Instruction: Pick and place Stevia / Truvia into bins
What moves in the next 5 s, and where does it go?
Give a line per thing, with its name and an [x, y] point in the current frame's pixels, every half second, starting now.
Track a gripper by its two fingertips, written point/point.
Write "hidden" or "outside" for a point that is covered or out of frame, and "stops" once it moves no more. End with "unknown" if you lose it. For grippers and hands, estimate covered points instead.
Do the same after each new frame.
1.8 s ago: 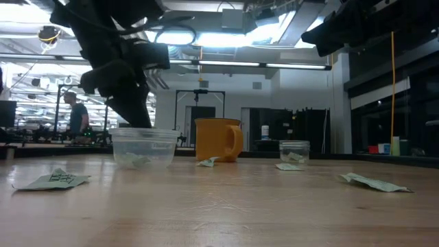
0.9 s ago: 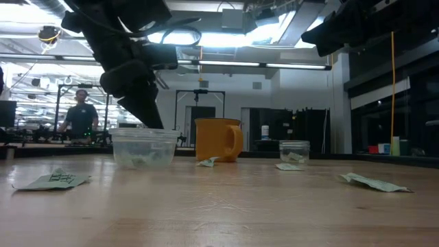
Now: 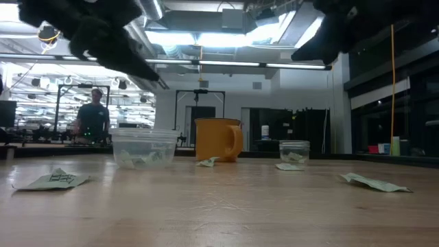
green sweetener packet: [289, 167] [289, 167] [288, 167] [287, 167] [287, 167] [282, 166] [283, 163] [279, 163] [276, 163] [272, 163] [279, 132]
robot's left gripper: [159, 78]/[158, 78] [133, 76]/[133, 76] [134, 64]/[134, 64] [134, 64]/[134, 64] [134, 64]/[134, 64] [134, 64]/[134, 64] [133, 67]/[133, 67] stops
robot's right gripper: [292, 62]/[291, 62] [288, 113]/[288, 114] [298, 145]/[295, 143] [298, 175]/[293, 168] [295, 175]/[292, 170] [294, 173]/[293, 173] [295, 164]/[295, 164] [285, 126]/[285, 126] [281, 160]/[278, 157] [286, 185]/[284, 182] [291, 157]/[291, 157]

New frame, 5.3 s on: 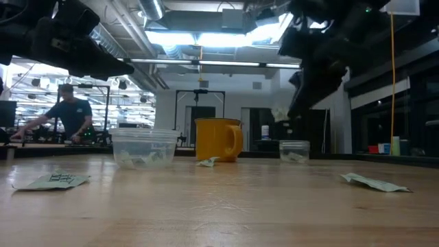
green sweetener packet: [284, 114] [289, 88] [299, 102] [297, 115] [294, 123] [292, 139] [290, 147] [291, 151] stops
robot's left gripper: [133, 70]/[133, 70] [134, 73]/[134, 73] [136, 75]/[136, 75] [137, 77]/[137, 77] [137, 76]/[137, 76] [137, 76]/[137, 76] [137, 76]/[137, 76] [138, 74]/[137, 74] [139, 69]/[139, 69] [140, 64]/[140, 64] [141, 61]/[141, 61]
robot's right gripper: [288, 120]/[288, 120] [291, 96]/[291, 96] [299, 106]/[299, 106] [298, 120]/[298, 120] [297, 121]/[297, 121] [296, 142]/[297, 142] [293, 149]/[293, 149] [292, 137]/[293, 138] [298, 76]/[298, 76] [329, 79]/[329, 79] [359, 110]/[359, 111]

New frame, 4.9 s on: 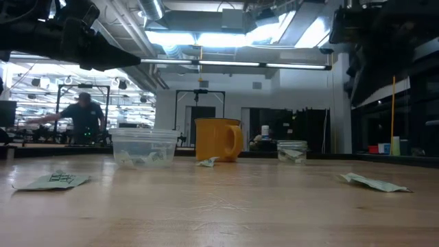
green sweetener packet: [375, 183] [375, 183] [375, 183] [375, 183] [370, 181] [365, 179] [343, 154] [325, 124] [312, 103] [296, 95] [287, 94]
robot's right gripper: [353, 108]/[353, 108] [371, 96]/[371, 96] [392, 141]/[389, 141] [374, 142]/[370, 143] [372, 195]/[371, 185] [372, 195]/[372, 193] [340, 151]/[340, 151] [325, 134]/[325, 134] [313, 107]/[313, 107] [291, 105]/[291, 105] [283, 106]/[284, 106]

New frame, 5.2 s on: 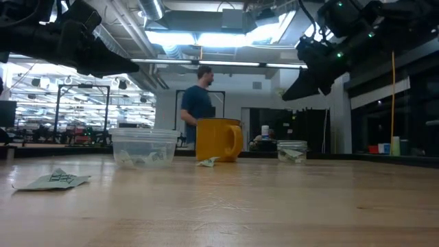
green sweetener packet: [284, 93] [294, 93] [291, 107] [289, 130] [292, 143] [293, 147] stops
robot's left gripper: [139, 68]/[139, 68] [139, 68]/[139, 68] [139, 68]/[139, 68] [139, 68]/[139, 68] [139, 68]/[139, 68] [139, 68]/[139, 68] [139, 68]/[139, 68] [139, 69]/[139, 69] [139, 62]/[139, 62] [157, 63]/[157, 63] [153, 47]/[153, 47]
robot's right gripper: [282, 102]/[282, 102] [294, 99]/[295, 99] [291, 108]/[291, 108] [291, 134]/[291, 134] [295, 150]/[295, 150] [293, 150]/[294, 150] [291, 133]/[292, 133] [285, 81]/[285, 81] [287, 84]/[287, 84] [288, 85]/[288, 85] [296, 76]/[295, 77]

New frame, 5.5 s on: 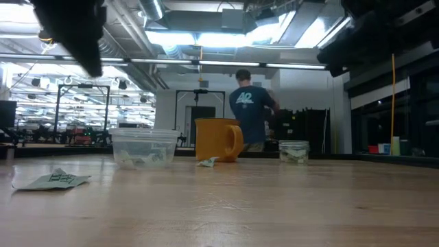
green sweetener packet: [54, 181] [54, 181] [44, 182] [51, 157] [89, 96] [113, 89] [141, 105] [145, 133] [149, 151] [153, 156] [154, 157]
robot's left gripper: [100, 71]/[100, 71] [80, 130]/[78, 130] [68, 174]/[64, 184] [42, 171]/[42, 171] [102, 73]/[102, 73] [121, 83]/[121, 83] [149, 103]/[149, 103] [151, 120]/[151, 120] [149, 131]/[149, 131] [163, 120]/[164, 121] [209, 102]/[214, 102]

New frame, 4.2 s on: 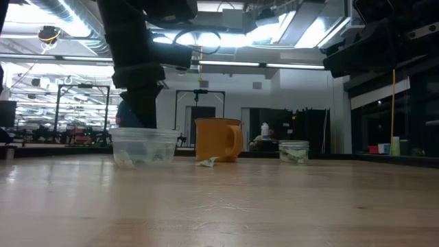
green sweetener packet: [208, 162] [208, 162] [208, 162] [208, 162] [208, 162] [207, 162] [219, 139] [191, 89] [175, 59] [164, 74] [144, 128]
robot's left gripper: [153, 130]/[153, 131] [189, 101]/[191, 102] [208, 109]/[216, 107] [211, 145]/[219, 146] [206, 162]/[215, 162] [204, 171]/[205, 171] [222, 137]/[223, 137] [195, 88]/[195, 88] [175, 56]/[175, 56] [163, 73]/[163, 73] [143, 130]/[143, 130]

